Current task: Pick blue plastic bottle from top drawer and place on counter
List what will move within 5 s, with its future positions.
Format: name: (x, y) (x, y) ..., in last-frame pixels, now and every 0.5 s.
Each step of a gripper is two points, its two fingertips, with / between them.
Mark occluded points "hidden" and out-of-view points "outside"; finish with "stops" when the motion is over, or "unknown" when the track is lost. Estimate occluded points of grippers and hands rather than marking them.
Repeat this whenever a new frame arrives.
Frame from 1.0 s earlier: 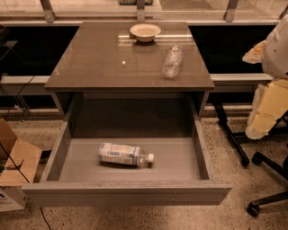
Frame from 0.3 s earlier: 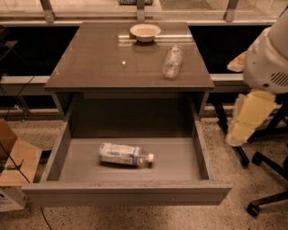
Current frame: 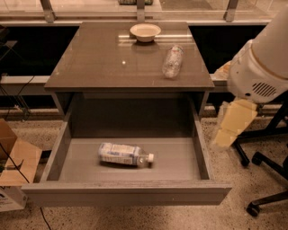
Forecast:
plastic bottle with blue and white label: (125, 155) (125, 155) (125, 155) (125, 155) (125, 155) (125, 155) (125, 155) (125, 155) (124, 156) (122, 142) (123, 115)
robot gripper with yellow fingers: (217, 147)/(212, 77) (188, 154)/(192, 87) (168, 156)/(176, 97) (148, 161)/(157, 108) (129, 166)/(139, 120) (114, 170)/(125, 130) (108, 173)/(119, 138) (112, 171)/(121, 144) (115, 164)/(122, 149) (113, 150)/(121, 135) (114, 125)/(121, 108)

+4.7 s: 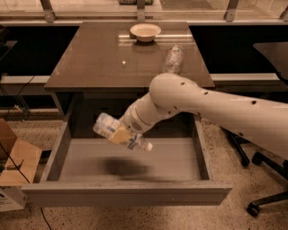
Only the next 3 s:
plastic bottle with blue and white label: (122, 133) (124, 106) (120, 69) (112, 58) (107, 60) (105, 66) (105, 66)
robot gripper with yellow fingers: (113, 141)/(120, 126) (115, 116)/(122, 99) (113, 80)/(119, 62) (107, 69)/(112, 51) (103, 71)/(107, 53) (101, 76)/(105, 58) (101, 76)/(105, 58)

